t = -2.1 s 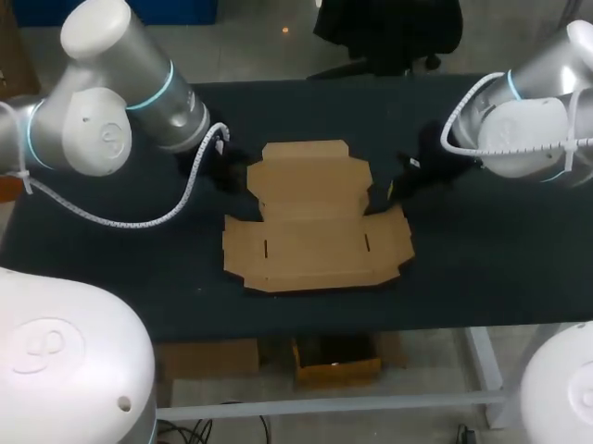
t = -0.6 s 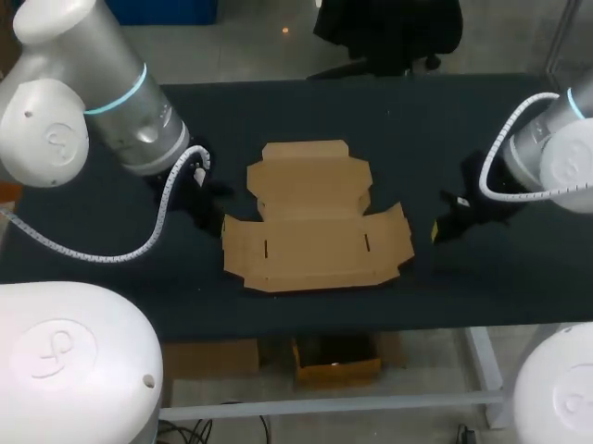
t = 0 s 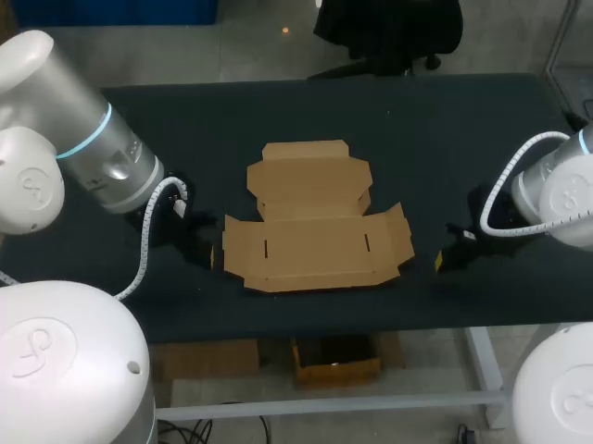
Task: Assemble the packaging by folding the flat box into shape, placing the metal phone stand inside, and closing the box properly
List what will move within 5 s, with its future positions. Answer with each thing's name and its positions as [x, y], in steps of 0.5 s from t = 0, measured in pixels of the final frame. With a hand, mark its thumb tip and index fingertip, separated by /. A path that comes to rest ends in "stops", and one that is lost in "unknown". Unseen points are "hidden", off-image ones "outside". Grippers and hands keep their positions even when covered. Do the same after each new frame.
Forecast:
robot's left gripper: [206, 258] [205, 259] [205, 258] [210, 269] [214, 278] [218, 280] [218, 283] [219, 287] [230, 288] [235, 288] [242, 285]
robot's right gripper: [445, 266] [445, 267] [443, 267] [435, 272] [424, 273] [412, 272] [404, 271] stops

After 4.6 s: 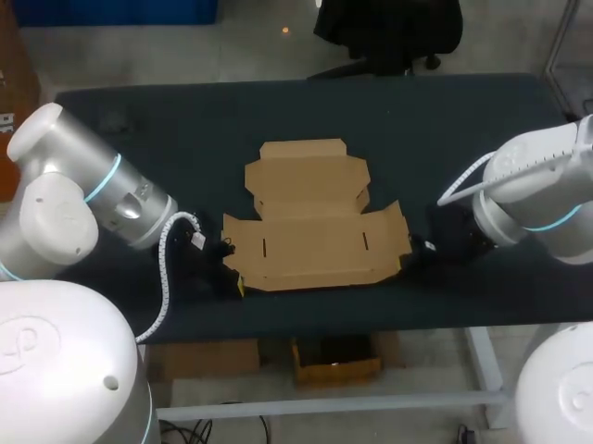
robot's left gripper: [236, 288] [243, 285] [245, 284] [244, 282] [245, 279] [245, 276] [241, 274] [239, 273] [246, 268] [253, 269] [261, 273]
robot's right gripper: [402, 273] [400, 272] [397, 270] [393, 265] [388, 266] [386, 270] [389, 267] [391, 263] [382, 258] [376, 258] [371, 263]

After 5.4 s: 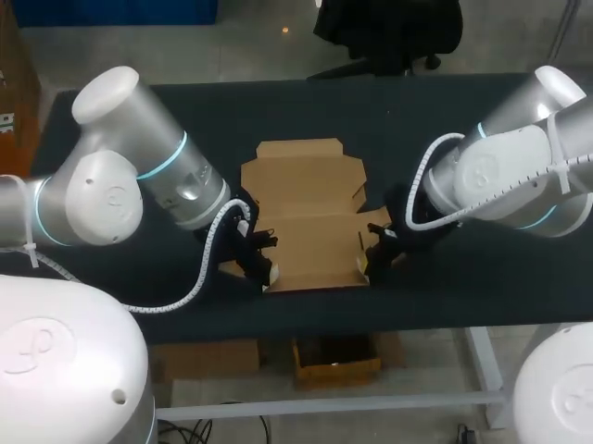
robot's left gripper: [265, 276] [270, 278] [275, 282] [274, 284] [269, 275] [255, 260] [237, 237] [230, 215] [226, 191] [227, 189] [230, 169]
robot's right gripper: [371, 268] [368, 272] [363, 275] [363, 276] [370, 266] [387, 261] [413, 242] [428, 212] [427, 192] [427, 191] [419, 169]

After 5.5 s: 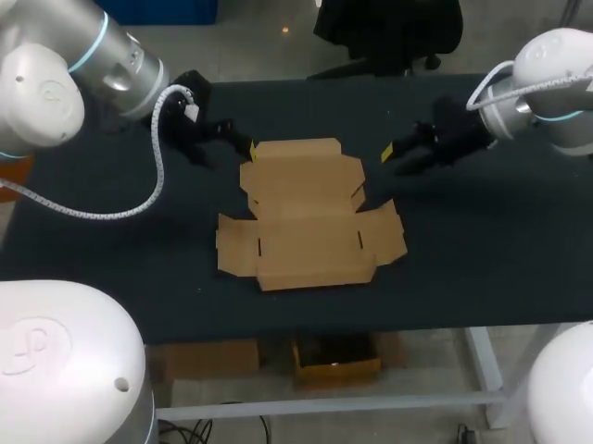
brown cardboard box: [309, 220] [309, 220] [309, 220] [309, 220] [309, 220] [307, 218] [308, 212] [315, 201] [319, 199] [316, 192] [319, 187]
robot's left gripper: [229, 156] [226, 153] [222, 155] [218, 156] [214, 158] [210, 160] [209, 160] [215, 151] [216, 154] [220, 151] [221, 135]
robot's right gripper: [396, 165] [386, 170] [379, 175] [371, 177] [364, 176] [356, 176] [360, 175] [371, 162] [377, 159] [376, 154] [378, 148]

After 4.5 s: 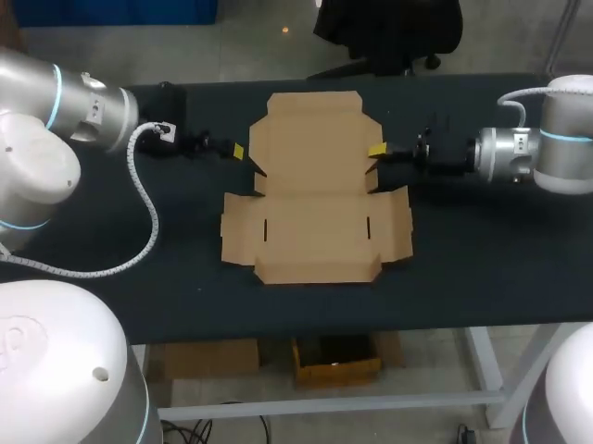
brown cardboard box: [316, 192] [319, 187] [319, 182] [312, 174] [309, 169] [307, 164] [307, 162] [306, 159] [308, 156] [315, 144] [323, 130]
human hand: outside outside outside outside outside outside [173, 36]/[178, 39] [107, 67]/[116, 63] outside outside outside
robot's left gripper: [220, 151] [221, 135] [234, 125] [248, 122] [261, 121] [273, 122] [276, 122] [277, 122] [278, 120] [284, 108] [291, 93]
robot's right gripper: [376, 154] [378, 148] [376, 142] [370, 135] [368, 130] [366, 126] [364, 125] [365, 125] [372, 123] [405, 122] [426, 132]

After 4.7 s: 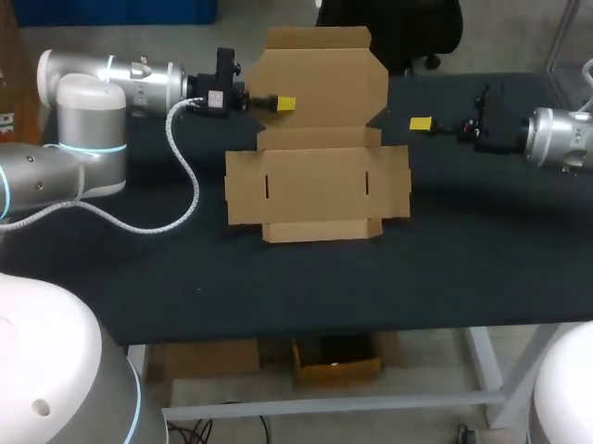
brown cardboard box: [319, 137] [326, 125] [331, 119] [331, 119] [331, 118] [335, 115] [335, 116] stops
robot's left gripper: [287, 102] [295, 90] [300, 85] [300, 85] [300, 83] [304, 81] [304, 84] [304, 92] stops
robot's right gripper: [416, 125] [430, 143] [432, 156] [424, 153] [416, 167] [421, 190] [415, 199] [396, 200] [377, 203] [364, 210] [353, 214]

